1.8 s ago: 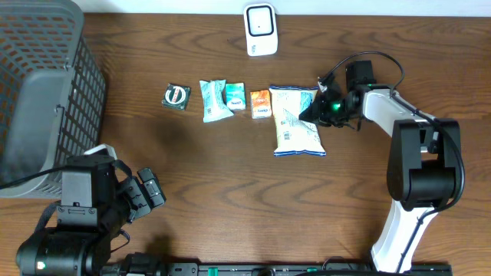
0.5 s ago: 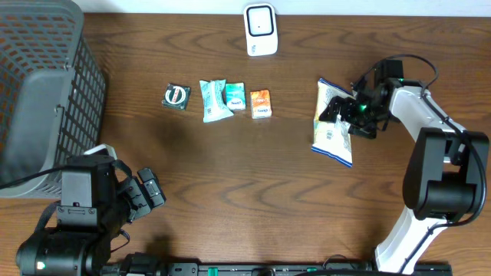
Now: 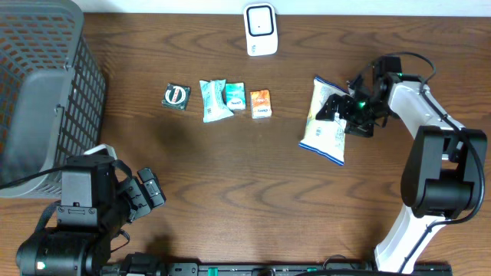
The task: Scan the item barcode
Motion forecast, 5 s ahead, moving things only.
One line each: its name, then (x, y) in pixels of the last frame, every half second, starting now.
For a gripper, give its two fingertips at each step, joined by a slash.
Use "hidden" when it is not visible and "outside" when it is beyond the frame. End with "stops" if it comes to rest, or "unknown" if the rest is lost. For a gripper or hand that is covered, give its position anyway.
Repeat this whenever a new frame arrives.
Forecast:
white snack bag: (326, 120) (325, 120) (325, 120) (325, 120) (324, 120) (318, 119) (307, 111) (299, 93) (291, 75) (287, 69) (289, 69)
robot's right gripper: (317, 117)/(343, 130) (330, 117)/(362, 125) (345, 116)/(371, 130) (334, 121)/(356, 136) (321, 116)/(341, 129) (315, 121)/(326, 126) (310, 119)/(310, 119) (313, 78)/(313, 78) (297, 71)/(297, 71) (290, 75)/(290, 75) (291, 75)/(291, 75)

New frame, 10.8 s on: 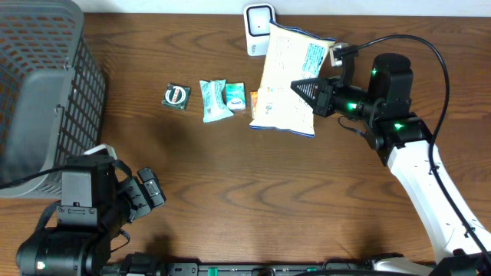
white snack bag: (290, 79) (286, 83) (281, 87) (293, 90) (321, 94) (320, 107) (313, 121) (306, 135) (305, 138) (305, 134) (299, 87)
robot's right gripper: (293, 84)/(293, 84) (292, 85)/(292, 85) (283, 90)/(283, 90) (292, 95)/(292, 95) (329, 93)/(329, 93) (312, 124)/(323, 116) (275, 121)/(304, 105) (299, 129)/(326, 120) (295, 137)/(319, 129) (305, 137)/(307, 137) (302, 96)/(302, 96)

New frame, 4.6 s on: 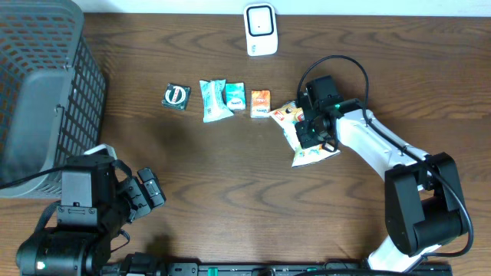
white snack bag: (305, 133) (298, 75) (280, 12) (269, 10) (276, 12) (338, 31) (404, 67) (406, 76) (409, 86) (415, 92) (428, 94)
robot's right gripper: (306, 136)/(306, 136) (299, 78)/(299, 78) (279, 3)/(279, 3) (265, 1)/(265, 1) (267, 2)/(267, 2) (353, 21)/(353, 21) (420, 61)/(430, 61) (411, 65)/(429, 64) (374, 63)/(377, 63) (388, 86)/(391, 86) (417, 98)/(425, 98)

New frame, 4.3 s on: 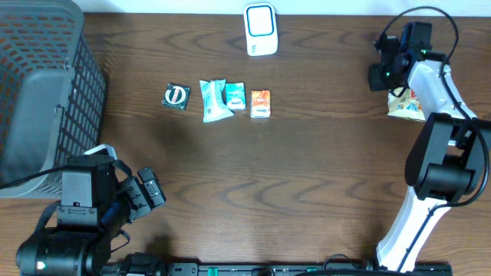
white snack bag: (410, 91) (423, 93) (435, 95) stops
robot's right gripper: (373, 78)/(375, 78) (416, 98)/(422, 98) (397, 62)/(413, 61) (295, 68)/(314, 64) (260, 82)/(288, 83) (253, 89)/(277, 92) (255, 93)/(276, 96) (256, 100)/(276, 104) (255, 96)/(270, 99) (257, 103)/(261, 104) (263, 104)/(263, 104)

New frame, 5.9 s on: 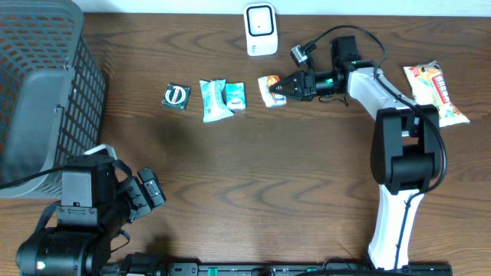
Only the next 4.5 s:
small orange tissue pack: (272, 91) (292, 120) (292, 124) (293, 125) hidden hidden (301, 120) (300, 120) (298, 118) (295, 117)
robot's right gripper: (271, 89)/(271, 89) (289, 118)/(295, 119) (290, 121)/(304, 124) (277, 130)/(283, 130) (278, 137)/(278, 137) (292, 139)/(292, 139) (319, 101)/(324, 103) (321, 125)/(321, 125) (317, 128)/(317, 128) (303, 112)/(303, 112)

